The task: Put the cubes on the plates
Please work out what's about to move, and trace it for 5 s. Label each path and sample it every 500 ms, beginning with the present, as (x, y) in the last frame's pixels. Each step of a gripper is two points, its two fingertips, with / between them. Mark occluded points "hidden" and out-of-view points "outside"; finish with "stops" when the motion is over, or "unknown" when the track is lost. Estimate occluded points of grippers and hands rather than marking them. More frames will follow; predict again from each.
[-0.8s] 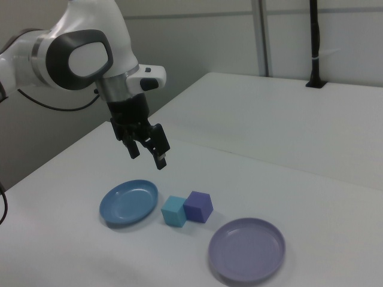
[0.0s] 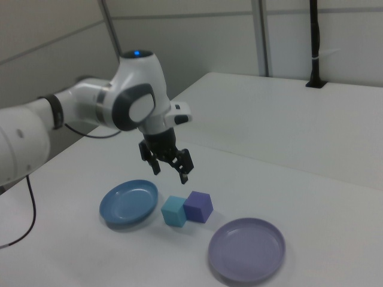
purple cube: (198, 207) (199, 207) (206, 202) (217, 194) (232, 219) (243, 242) (243, 244) (243, 246) stops
light blue cube: (175, 211) (176, 211) (176, 211) (174, 213) (174, 213) (175, 213) (178, 212) (180, 212) (182, 211) (178, 210) (159, 206)
gripper: (184, 182)/(159, 174) (208, 201)/(186, 195) (211, 209)/(195, 204) (223, 193)/(209, 187) (243, 223)/(229, 215) (253, 233)/(232, 220) (195, 197)/(175, 186) (170, 217)/(153, 207) (181, 217)/(165, 207) (190, 217)/(174, 207) (186, 203)/(175, 196)

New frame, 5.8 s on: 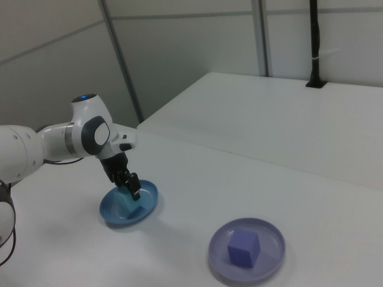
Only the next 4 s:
gripper: (137, 199)/(126, 194) (142, 189)/(126, 182) (161, 168)/(141, 158) (161, 169)/(140, 159) (165, 168)/(143, 159) stops

